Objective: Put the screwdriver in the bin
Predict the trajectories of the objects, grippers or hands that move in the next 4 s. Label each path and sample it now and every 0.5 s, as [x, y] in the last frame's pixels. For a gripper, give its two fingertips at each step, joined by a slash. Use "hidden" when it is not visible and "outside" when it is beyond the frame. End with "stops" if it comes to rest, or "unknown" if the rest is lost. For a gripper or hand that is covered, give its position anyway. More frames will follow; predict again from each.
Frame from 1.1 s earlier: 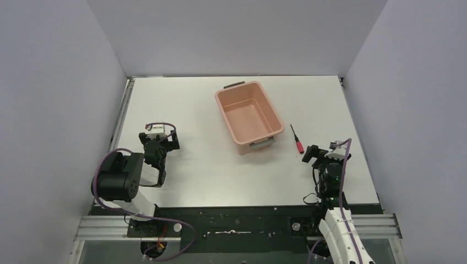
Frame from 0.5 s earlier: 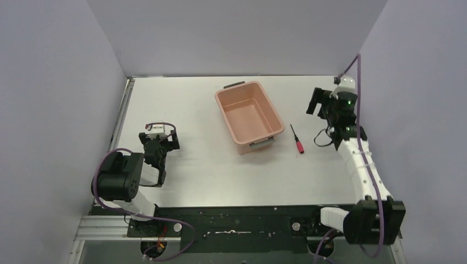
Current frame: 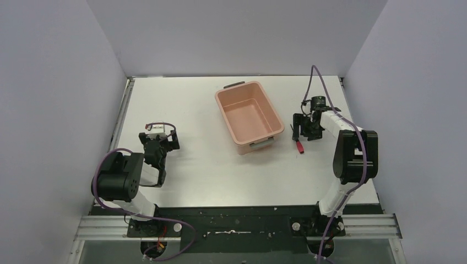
red-handled screwdriver: [297, 139] [301, 117] [287, 89] [258, 100] [247, 127] stops
right gripper: [296, 138]/[317, 137] [300, 119]/[306, 118] [286, 92]/[292, 91] [257, 104]/[263, 103] [246, 129]/[254, 128] [239, 122]/[260, 119] [265, 114]/[300, 111] [291, 123]/[327, 122] [298, 143]/[333, 143]

